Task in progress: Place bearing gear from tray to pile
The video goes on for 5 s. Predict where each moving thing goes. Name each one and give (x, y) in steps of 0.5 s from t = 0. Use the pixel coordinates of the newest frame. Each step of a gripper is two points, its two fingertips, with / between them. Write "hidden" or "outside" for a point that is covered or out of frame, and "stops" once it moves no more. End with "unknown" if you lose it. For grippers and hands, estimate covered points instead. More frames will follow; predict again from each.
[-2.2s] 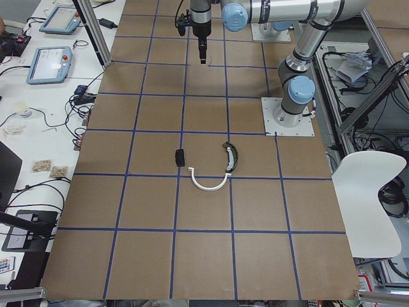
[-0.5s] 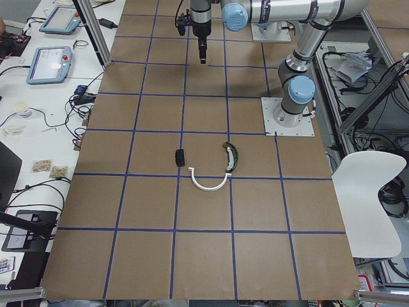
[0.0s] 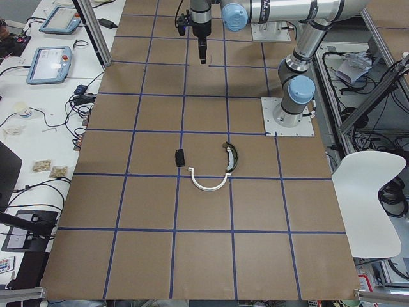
robot's right gripper: outside outside outside outside outside outside outside outside outside (189, 24)/(189, 22) (189, 51)/(189, 48)

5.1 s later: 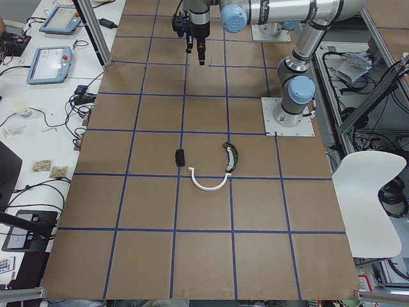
small black bearing gear: (189, 52) (188, 58) (187, 65) (187, 65) (187, 65) (187, 65) (187, 65) (187, 65) (187, 66) (183, 64) (180, 78)
robot's left gripper: (202, 66)/(202, 53) (199, 66)/(198, 53) (193, 69)/(193, 57) (185, 66)/(187, 55) (182, 65)/(184, 53) (183, 67)/(187, 56) (184, 70)/(188, 59) (186, 70)/(190, 61) (188, 69)/(189, 64) (186, 66)/(187, 64) (173, 72)/(174, 69)
robot's right gripper: (189, 53)/(189, 51) (189, 56)/(188, 53) (183, 34)/(181, 25) outside outside outside outside outside outside stops

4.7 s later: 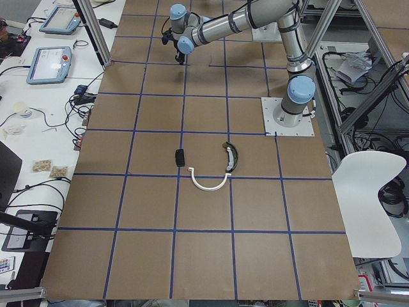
small black bearing gear: (181, 63) (179, 85) (176, 106) (178, 129) (193, 158) (197, 164) stops
robot's left gripper: (182, 65)/(183, 63) (169, 78)/(171, 75) (167, 104)/(168, 101) (179, 130)/(181, 126) (198, 157)/(199, 153) (200, 165)/(200, 161) (200, 166)/(200, 161) (195, 165)/(197, 148) (179, 132)/(183, 117) (172, 104)/(177, 91) (177, 94)/(175, 83)
robot's right gripper: outside outside outside outside outside (188, 7)/(189, 6) (185, 43)/(185, 41) (184, 57)/(184, 54) (181, 44)/(181, 35) (187, 6)/outside outside

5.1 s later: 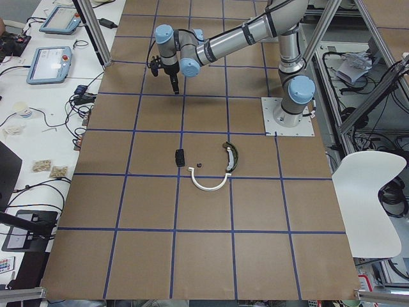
small black bearing gear: hidden hidden hidden (180, 93) (178, 91) (174, 93) (181, 114) (187, 134) (191, 147) (196, 160) hidden
robot's left gripper: (177, 94)/(175, 82) (178, 92)/(172, 81) (179, 94)/(173, 84) (180, 95)/(175, 86) (179, 93)/(178, 91) (175, 94)/(174, 92) (176, 109)/(176, 107) (192, 139)/(192, 137) (203, 159)/(203, 156) (202, 160)/(202, 157) (200, 161)/(199, 158)

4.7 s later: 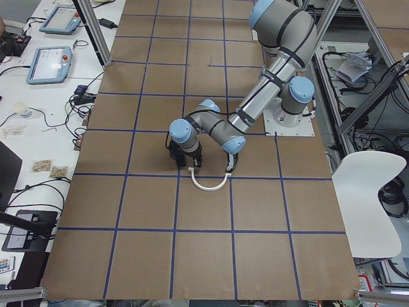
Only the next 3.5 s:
robot's left gripper: (201, 160)/(201, 157) (199, 161)/(199, 158) (198, 161)/(198, 157) (195, 162)/(195, 147) (182, 141)/(184, 125) (179, 98)/(182, 84) (190, 65)/(193, 52) (194, 61)/(196, 48)

